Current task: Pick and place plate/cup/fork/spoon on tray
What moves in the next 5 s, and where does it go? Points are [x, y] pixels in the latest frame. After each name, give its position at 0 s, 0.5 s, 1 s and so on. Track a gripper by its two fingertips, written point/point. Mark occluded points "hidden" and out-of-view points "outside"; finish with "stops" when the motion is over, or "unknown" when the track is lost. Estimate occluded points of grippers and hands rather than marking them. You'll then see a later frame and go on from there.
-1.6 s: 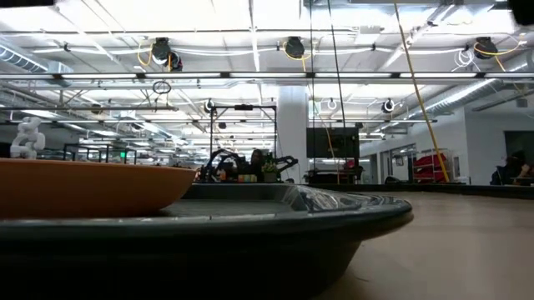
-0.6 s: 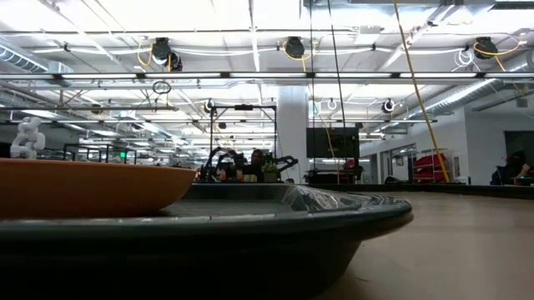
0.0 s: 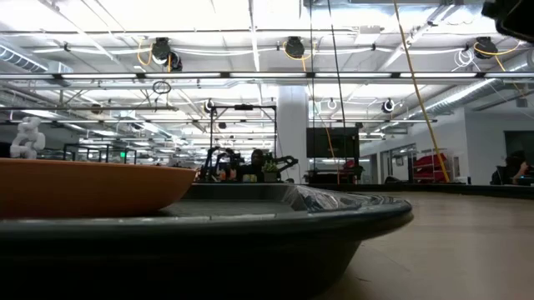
fork with red handle: hidden hidden hidden [525, 205] [505, 213] [505, 213] [505, 213] [499, 200] [467, 136] [342, 78] [248, 94]
robot's right gripper: outside outside outside outside [489, 216]/[522, 222] [503, 210]/outside [516, 231]/outside [527, 233]/[531, 234] [416, 167]/[417, 167] [284, 94]/[284, 94] [243, 94]/[243, 94]

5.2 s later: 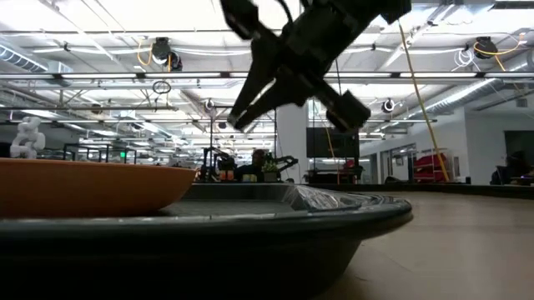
fork with red handle: [235, 119] [228, 148] [220, 177] [216, 200] [227, 203] stops
robot's right gripper: [233, 121]/[233, 121] [227, 171]/[227, 171] [232, 175]/[232, 175] [237, 187]/[242, 191] [233, 186]/[239, 191] [208, 122]/[228, 138] [208, 171]/[230, 186] [203, 203]/[226, 218] [208, 150]/[227, 163] [233, 67]/[243, 76] [246, 98]/[254, 107]

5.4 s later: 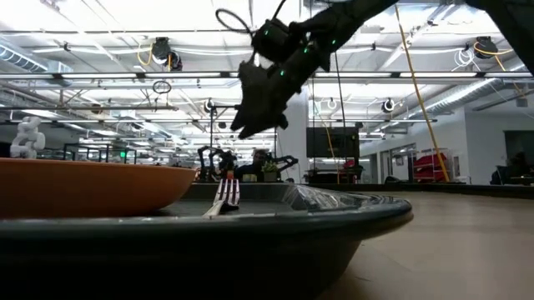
spoon with orange handle: hidden hidden hidden hidden hidden [262, 126] [228, 62] [200, 12] hidden hidden hidden
robot's left gripper: outside outside outside outside outside [74, 7]/outside [71, 2]/outside outside outside outside outside
robot's right gripper: [233, 127]/[240, 134] [220, 172]/[227, 174] [225, 193]/[231, 192] [239, 201]/[240, 201] [252, 160]/[252, 160] [251, 126]/[251, 126] [231, 62]/[231, 62] outside outside outside outside

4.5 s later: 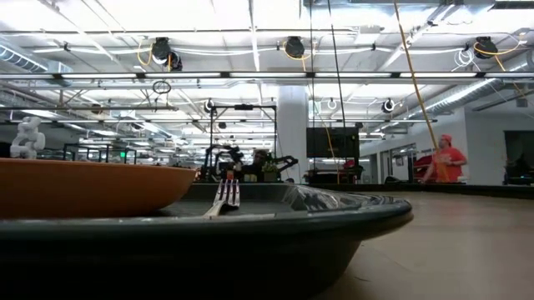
spoon with orange handle: hidden hidden hidden hidden hidden hidden hidden hidden [209, 3] [213, 2] [220, 27]

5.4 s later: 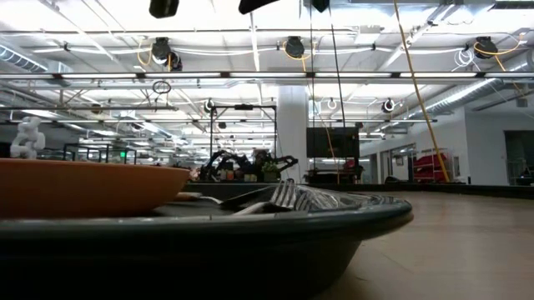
spoon with orange handle: [209, 198] [209, 198] [209, 198] [209, 198] [209, 198] [207, 198] [209, 197] [209, 197] [212, 188] [218, 138] [225, 89]
robot's left gripper: outside [186, 22]/[188, 13] [158, 38]/[160, 30] [139, 37]/[143, 28] [150, 34]/[154, 25] [151, 35]/[155, 27] [150, 35]/[154, 27] [150, 35]/[154, 27] [150, 35]/[154, 27] [150, 34]/[154, 25] [150, 34]/[154, 10]
robot's right gripper: [243, 8]/[243, 8] [231, 11]/[231, 11] [218, 93]/[224, 103] [211, 182]/[218, 187] [205, 183]/[210, 185] [198, 210]/[205, 209] [205, 184]/[212, 183] [209, 196]/[218, 194] [213, 199]/[215, 198] [209, 160]/[209, 161] [228, 88]/[228, 89]

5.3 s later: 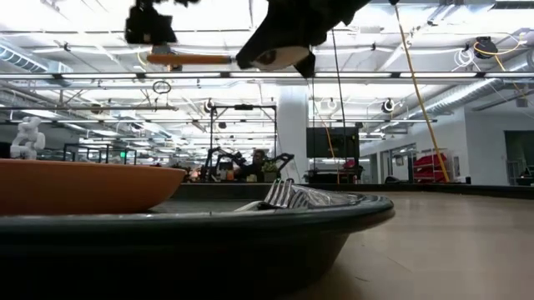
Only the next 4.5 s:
fork with red handle: [266, 201] [266, 201] [266, 201] [266, 201] [266, 201] [266, 201] [266, 201] [266, 201] [257, 202] [239, 201]
spoon with orange handle: [229, 59] [231, 43] [224, 32] [175, 47] [137, 33] [130, 15] stops
robot's left gripper: [175, 43]/[182, 2] [188, 52]/[193, 13] [186, 19]/[186, 13] [137, 46]/[137, 41] [109, 22]/[109, 19] [99, 6]/[99, 2] stops
robot's right gripper: [240, 60]/[240, 61] [243, 44]/[244, 44] [243, 41]/[244, 41] [245, 32]/[252, 47] [251, 81]/[263, 94] [238, 134]/[258, 146] [225, 130]/[264, 154] [228, 152]/[270, 174] [227, 188]/[266, 208] [219, 183]/[237, 194]

